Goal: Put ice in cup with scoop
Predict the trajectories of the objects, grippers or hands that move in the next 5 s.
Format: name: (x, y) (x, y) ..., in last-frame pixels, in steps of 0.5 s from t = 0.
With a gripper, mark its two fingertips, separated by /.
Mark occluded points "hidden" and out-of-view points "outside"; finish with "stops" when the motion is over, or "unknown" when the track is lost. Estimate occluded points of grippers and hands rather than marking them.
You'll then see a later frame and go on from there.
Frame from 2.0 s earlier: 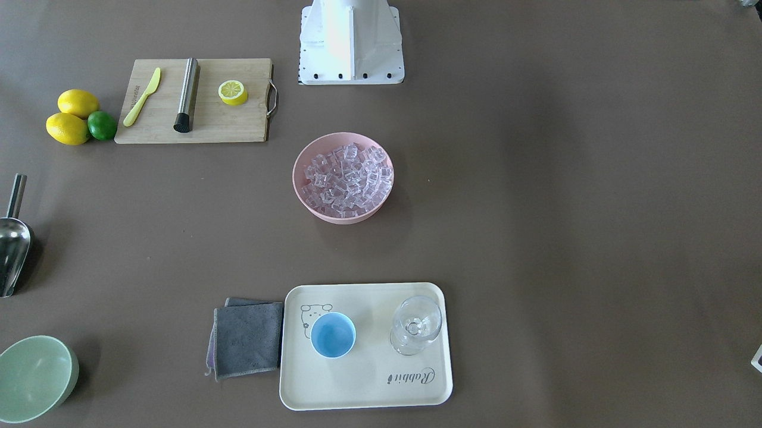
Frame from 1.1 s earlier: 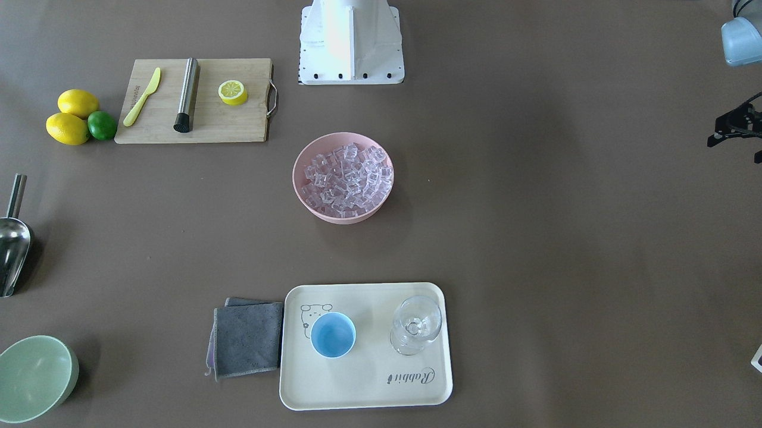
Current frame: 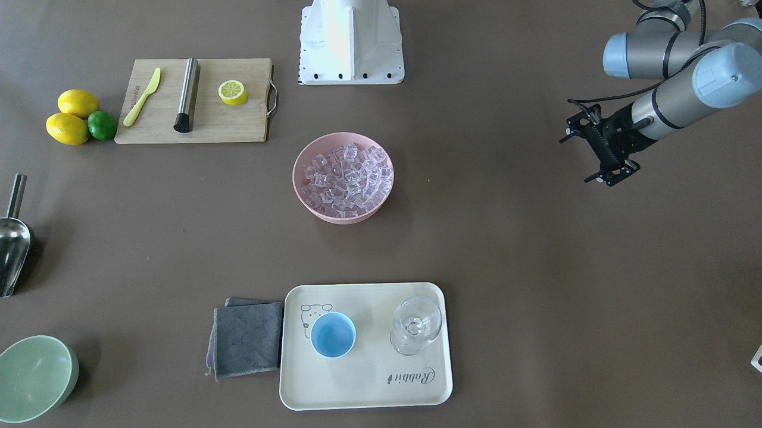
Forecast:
metal scoop: (11, 240) (11, 240) (11, 240) (11, 240) (11, 240) (11, 240) (11, 239) (11, 238) (12, 237) (15, 230) (19, 223)
robot's left gripper: (586, 179)/(563, 144) (537, 178)/(520, 140) (525, 176)/(511, 138) (505, 178)/(493, 140) (453, 182)/(446, 149) (421, 189)/(416, 158) (406, 191)/(402, 159) (405, 193)/(397, 161) stops
robot's right gripper: outside outside outside (10, 195)/outside (31, 196)/outside (40, 196)/(1, 194) (39, 196)/(17, 195) (38, 196)/(25, 196) (38, 192)/(28, 192) (38, 179)/(28, 181) (15, 177)/(4, 181)

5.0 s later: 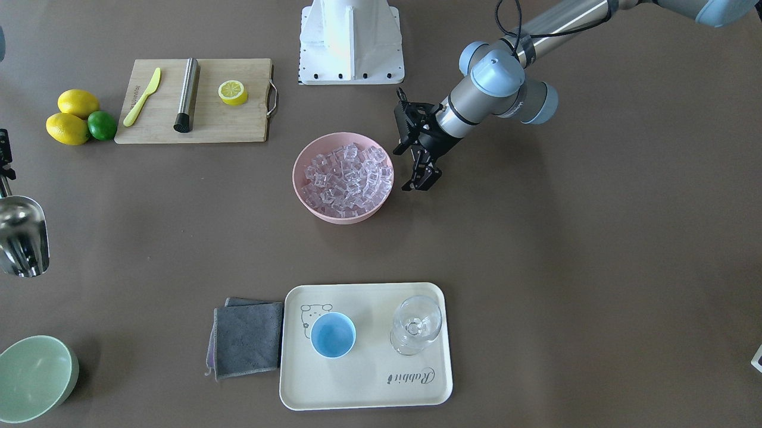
metal scoop: (18, 224) (40, 211) (67, 197) (128, 161) (163, 141) (192, 130) (225, 139) (257, 148) (283, 156) (289, 162) (295, 167)
robot's left gripper: (403, 191)/(395, 158) (403, 191)/(394, 158) (401, 192)/(392, 159) (398, 197)/(389, 164) (407, 205)/(397, 171) (402, 209)/(392, 175) stops
robot's right gripper: (16, 177)/(5, 181) (9, 164)/outside (32, 159)/(21, 166) (69, 126)/(60, 135) (112, 115)/(106, 124) (126, 97)/(121, 107) (174, 96)/(170, 106) (217, 112)/(215, 122) (228, 121)/(226, 131) (233, 127)/(231, 137) (250, 137)/(248, 146)

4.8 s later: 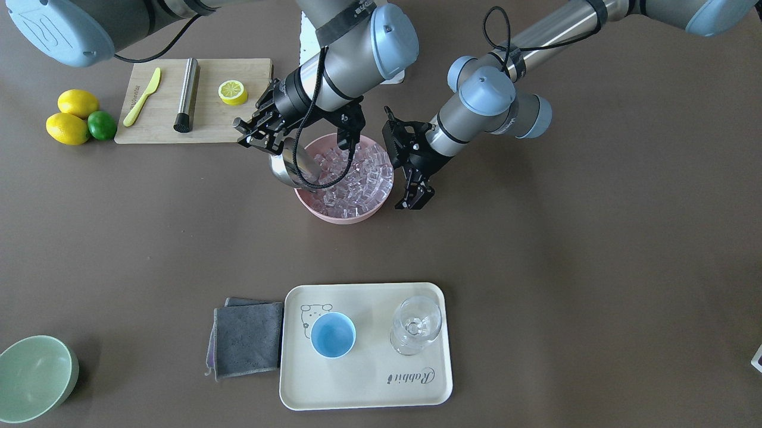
metal scoop: (293, 166) (298, 170) (304, 173) (308, 175) (311, 177) (314, 178) (316, 178) (316, 176) (316, 175) stops
small heap of clear ice cubes: (336, 187) (339, 188) (343, 189) (346, 190) (348, 190) (350, 189) (351, 188) (350, 185) (349, 183) stops
clear ice cube: (376, 156) (378, 155) (379, 155) (380, 153) (379, 148) (378, 143) (378, 139) (379, 136) (381, 132) hidden hidden
robot's right gripper: (244, 133)/(243, 142) (256, 140)/(254, 150) (258, 147)/(258, 157) (258, 155)/(257, 164) (258, 156)/(257, 165) (262, 164)/(261, 172) (268, 166)/(267, 174) (273, 162)/(272, 170) (271, 164)/(270, 172) (264, 167)/(262, 176) (264, 167)/(263, 175)

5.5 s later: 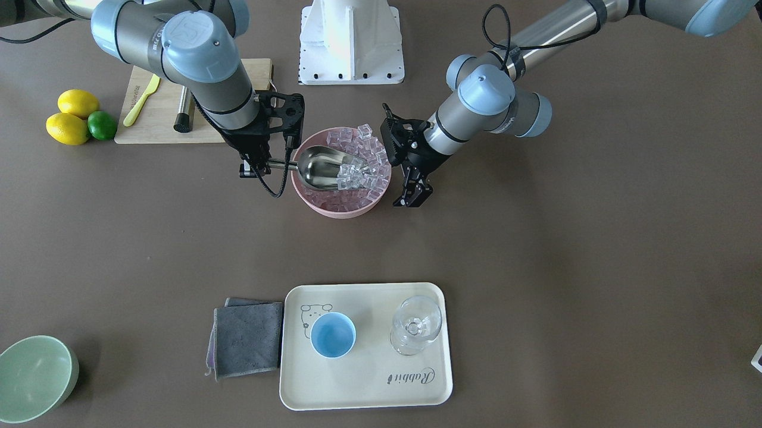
metal scoop: (319, 168) (317, 168) (298, 191) (278, 216) (258, 242) (268, 282) (271, 292) (273, 297) (275, 303) (280, 301) (283, 299)
small heap of clear ice cubes: (354, 176) (348, 176) (329, 202) (309, 231) (289, 260) (293, 302) (295, 311) (296, 317) (298, 322) (304, 318) (312, 321)
robot's left gripper: (395, 207)/(385, 172) (395, 207)/(385, 171) (394, 207)/(385, 171) (393, 206)/(384, 171) (401, 210)/(391, 173) (407, 212)/(397, 174) (418, 194)/(407, 154) (444, 171)/(433, 133) (466, 160)/(450, 121) (540, 170)/(514, 131) (682, 173)/(642, 138)
robot's right gripper: (269, 162)/(268, 171) (262, 162)/(261, 171) (251, 159)/(250, 169) (229, 168)/(226, 179) (207, 208)/(200, 219) (214, 243)/(207, 253) (221, 263)/(213, 273) (224, 261)/(215, 271) stops

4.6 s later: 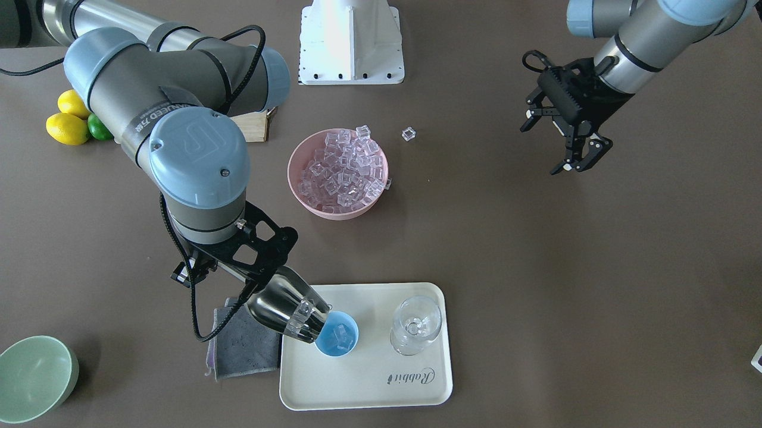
metal scoop: (281, 301) (283, 299) (283, 298) (283, 297) (250, 290) (185, 276) (94, 254) (3, 232) (20, 235) (38, 238) (49, 238)
small heap of clear ice cubes: (305, 317) (314, 321) (324, 327) (336, 335) stops
robot's left gripper: (554, 172)/(526, 133) (698, 172)/(658, 138) outside/(741, 152) outside outside outside outside outside outside outside/(759, 144) outside/(756, 149)
robot's right gripper: (222, 254)/(214, 265) (224, 255)/(217, 266) (225, 254)/(217, 265) (222, 253)/(215, 265) (215, 249)/(208, 260) (138, 221)/(127, 231) (56, 174)/(41, 177) (19, 175)/(7, 175) (50, 188)/(39, 187) (66, 185)/(56, 185) (69, 185)/(58, 185)

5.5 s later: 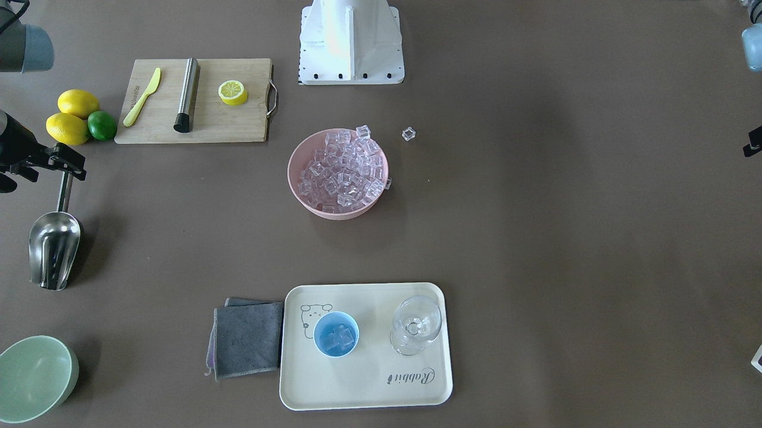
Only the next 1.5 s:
robot's right gripper: (84, 177)/(43, 179) (41, 167)/outside outside outside

